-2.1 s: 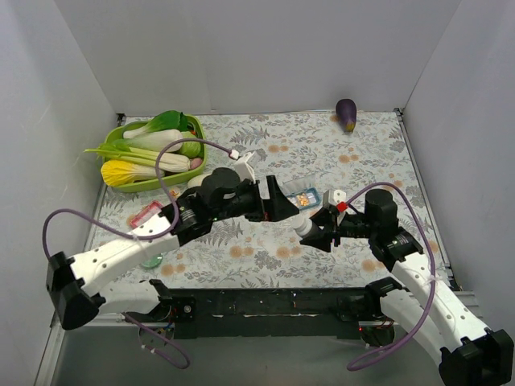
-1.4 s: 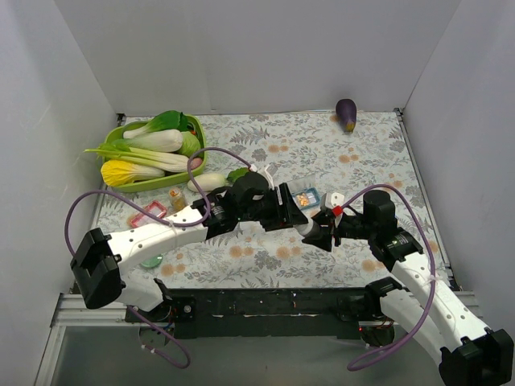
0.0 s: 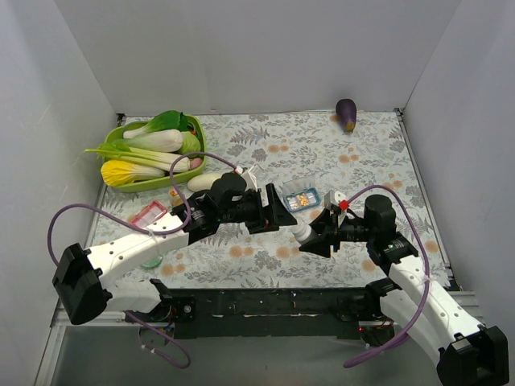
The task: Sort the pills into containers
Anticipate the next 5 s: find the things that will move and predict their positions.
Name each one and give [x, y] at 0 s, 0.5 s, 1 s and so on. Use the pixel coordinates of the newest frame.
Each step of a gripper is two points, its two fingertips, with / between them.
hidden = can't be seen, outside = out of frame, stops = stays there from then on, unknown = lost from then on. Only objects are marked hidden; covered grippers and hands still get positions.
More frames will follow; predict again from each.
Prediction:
robot's left gripper: [280, 228]/[296, 221] [290, 230]/[304, 222] [296, 228]/[303, 225] [296, 233]/[301, 241] [275, 216]/[290, 234] [280, 227]/[301, 230] [287, 227]/[306, 230] [274, 237]/[293, 242] [263, 238]/[280, 247] [294, 218]/[311, 226] [295, 230]/[305, 235]

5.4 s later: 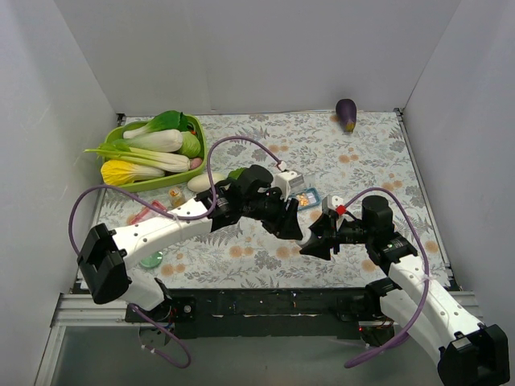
white pill bottle: [307, 238] [304, 240] [302, 240] [302, 240] [302, 240] [294, 237] [275, 224] [309, 213] [334, 212] [339, 217] [339, 217]
robot's left gripper: [295, 232]/[302, 237] [282, 227]/[286, 243] [285, 223]/[294, 250] [295, 234]/[300, 248] [297, 236]/[301, 244] [286, 228]/[291, 235] [258, 224]/[267, 228] [303, 208]/[312, 212] [328, 208]/[337, 213] [326, 206]/[344, 216] [274, 168]/[288, 171]
robot's right gripper: [299, 249]/[300, 234] [298, 251]/[297, 235] [298, 252]/[298, 237] [298, 252]/[298, 237] [299, 253]/[298, 238] [298, 256]/[299, 231] [309, 228]/[321, 204] [373, 183]/[400, 174] [385, 186]/[413, 177] [375, 193]/[401, 181] [339, 205]/[346, 191]

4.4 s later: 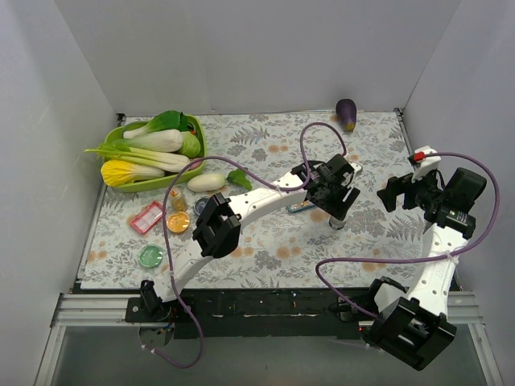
robot's left gripper: [326, 208]/[342, 218] [294, 183]/[311, 190] [270, 169]/[275, 168] [287, 175]/[290, 174] [297, 180]/[300, 180] [298, 185]/[301, 185] [299, 195]/[302, 195] [274, 168]/[282, 169] [238, 178]/[256, 182] [213, 189]/[237, 194] [211, 195]/[235, 199]
robot's right gripper: [378, 191]/[404, 180] [352, 202]/[365, 187] [303, 213]/[303, 212] [305, 217]/[305, 217] [308, 217]/[308, 217] [315, 207]/[315, 207] [313, 201]/[313, 201] [305, 199]/[305, 199] [304, 197]/[304, 197] stops

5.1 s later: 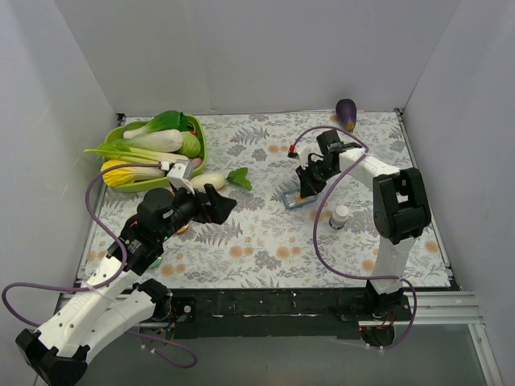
blue pill box with clear lid: [299, 199] [299, 199] [299, 198] [299, 198] [299, 198] [298, 198] [298, 198] [297, 198] [298, 201] [292, 224] [284, 224]
robot's left gripper: [212, 195]/[235, 200] [213, 199]/[237, 203] [213, 199]/[236, 204] [218, 203]/[240, 209] [225, 209]/[246, 214] [225, 211]/[246, 217] [225, 211]/[246, 219] [224, 211]/[245, 220] [224, 212]/[245, 221] [230, 227]/[249, 234] [230, 225]/[249, 232]
robot's right gripper: [301, 197]/[301, 196] [296, 194]/[296, 194] [295, 199]/[295, 199] [294, 191]/[297, 186] [302, 190]/[303, 188] [300, 196]/[305, 185] [308, 199]/[301, 176] [309, 205]/[300, 183] [307, 207]/[301, 190] [302, 235]/[298, 218] [291, 232]/[290, 214]

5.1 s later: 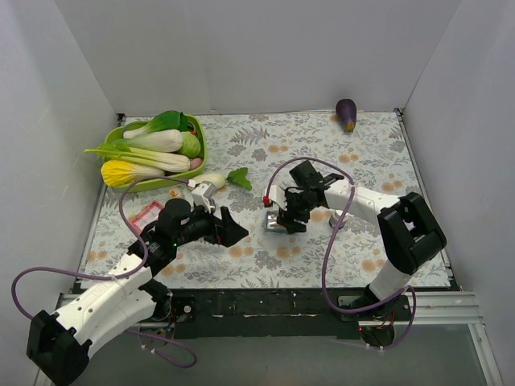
robot's left gripper: [229, 225]/[248, 231] [229, 233]/[248, 235] [233, 242]/[251, 240] [234, 245]/[252, 243] stops

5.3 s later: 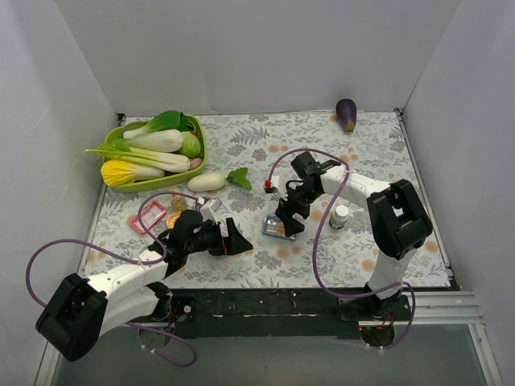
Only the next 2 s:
robot's left gripper: [235, 246]/[252, 246] [235, 246]/[252, 245] [234, 244]/[250, 243] [232, 231]/[250, 231] [212, 169]/[236, 176]
robot's right gripper: [285, 235]/[288, 216] [282, 228]/[284, 213] [276, 224]/[276, 224] [278, 216]/[279, 203] [327, 154]/[352, 138]

